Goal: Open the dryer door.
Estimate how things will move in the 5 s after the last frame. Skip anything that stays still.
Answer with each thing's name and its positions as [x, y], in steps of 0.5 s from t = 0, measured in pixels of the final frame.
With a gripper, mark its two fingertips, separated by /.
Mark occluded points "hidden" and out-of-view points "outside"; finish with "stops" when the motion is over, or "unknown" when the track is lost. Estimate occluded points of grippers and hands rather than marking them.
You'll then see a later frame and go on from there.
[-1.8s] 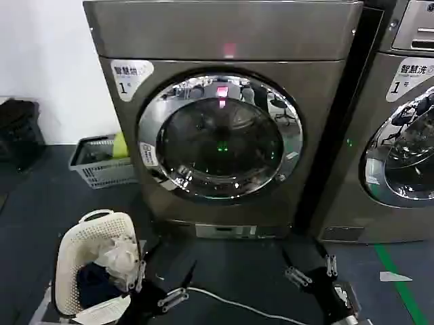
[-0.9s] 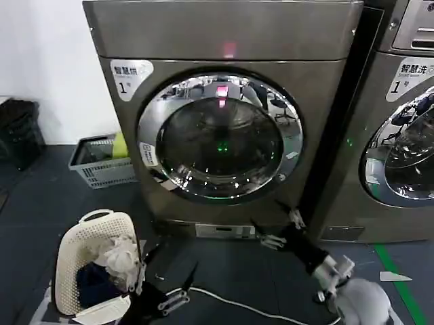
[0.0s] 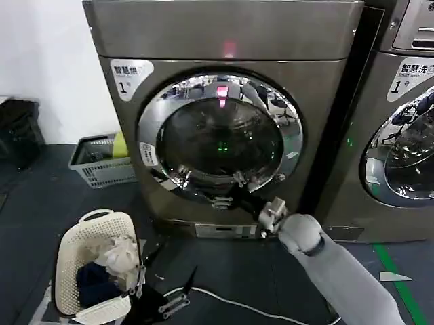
round chrome and glass dryer door: [220, 137] [220, 137] [220, 137] [220, 137] [220, 138] [219, 140] [217, 150] [216, 158] [216, 162] [217, 165] [221, 173]
left gripper: [164, 244]/[197, 266] [163, 244]/[196, 266] [162, 244]/[195, 266] [159, 243]/[193, 264] [157, 242]/[190, 263] [154, 241]/[189, 262] [128, 234]/[160, 256] [87, 222]/[124, 234] [76, 199]/[113, 206] [98, 173]/[128, 183] [149, 170]/[168, 188]
right gripper: [198, 192]/[218, 169] [183, 184]/[203, 163] [169, 176]/[188, 157] [156, 171]/[176, 155] [148, 174]/[165, 156] [145, 188]/[157, 164] [154, 217]/[160, 182] [172, 244]/[172, 202] [206, 286]/[203, 239] [261, 318]/[258, 267] [311, 324]/[309, 273]

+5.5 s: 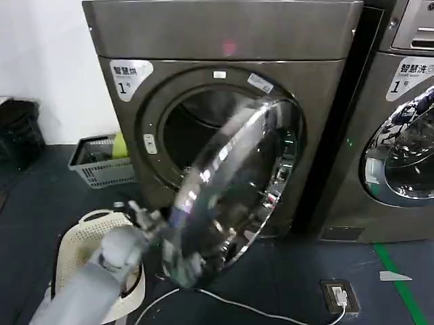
round chrome and glass dryer door: [232, 190] [318, 208] [378, 189] [383, 174] [384, 176] stops
left gripper: [188, 202]/[202, 221] [275, 195]/[294, 223] [335, 192]/[358, 225] [350, 187]/[372, 219] [331, 192]/[353, 224] [313, 197]/[335, 230] [250, 219]/[267, 246] [176, 246]/[188, 264] [113, 267]/[124, 279] stops

